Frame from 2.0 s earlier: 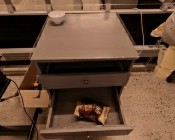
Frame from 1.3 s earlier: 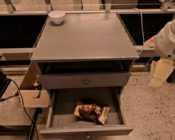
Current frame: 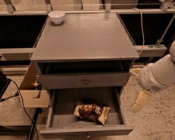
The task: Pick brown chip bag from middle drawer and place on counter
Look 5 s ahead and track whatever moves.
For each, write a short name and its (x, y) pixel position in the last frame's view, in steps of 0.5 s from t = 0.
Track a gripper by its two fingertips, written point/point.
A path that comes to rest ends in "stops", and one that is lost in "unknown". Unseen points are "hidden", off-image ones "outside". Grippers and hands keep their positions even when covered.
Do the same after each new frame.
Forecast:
robot gripper: (130, 71)/(132, 111) (128, 72)/(130, 112) (122, 75)/(124, 113) (116, 79)/(116, 114) (110, 81)/(112, 115) (109, 83)/(112, 116) (106, 87)/(109, 120) (102, 91)/(106, 122) (99, 94)/(102, 123) (99, 94)/(102, 124) (97, 96)/(101, 124)

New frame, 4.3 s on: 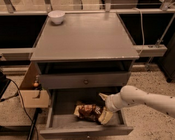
brown chip bag: (92, 112) (92, 112) (92, 112) (92, 112) (92, 112) (92, 112) (92, 111) (92, 111) (92, 111) (91, 110) (91, 107)
robot gripper: (99, 94)/(102, 124) (98, 95)/(101, 124) (96, 96)/(100, 124) (94, 97)/(98, 123) (93, 98)/(96, 122) (92, 99)/(94, 122) (92, 101)/(93, 121) (92, 102)/(92, 117) (92, 103)/(91, 117) (92, 102)/(91, 116) (91, 100)/(91, 113)

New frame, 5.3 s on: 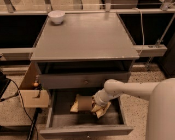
brown chip bag: (91, 105) (94, 103) (98, 101) (98, 100) (100, 99) (103, 96) (104, 90) (104, 87) (104, 77) (102, 62) (98, 52)
robot gripper: (91, 99)/(91, 111) (94, 96)/(95, 109) (99, 93)/(100, 107) (99, 92)/(100, 107) (100, 90)/(101, 105) (103, 86)/(104, 102) (103, 78)/(105, 97) (103, 74)/(106, 93) (103, 65)/(106, 84) (101, 51)/(103, 69) (98, 41)/(99, 59)

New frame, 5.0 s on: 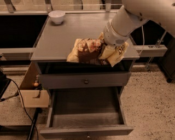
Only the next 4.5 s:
brown chip bag: (98, 52) (95, 46) (95, 45) (96, 39) (97, 34) (95, 34) (94, 35) stops
robot gripper: (98, 41)/(99, 59) (95, 36)/(96, 53) (95, 34)/(96, 51) (96, 29)/(97, 45) (97, 24)/(97, 39) (97, 25)/(96, 39) (97, 26)/(94, 40) (97, 27)/(94, 41) (96, 26)/(94, 41) (96, 26)/(94, 42)

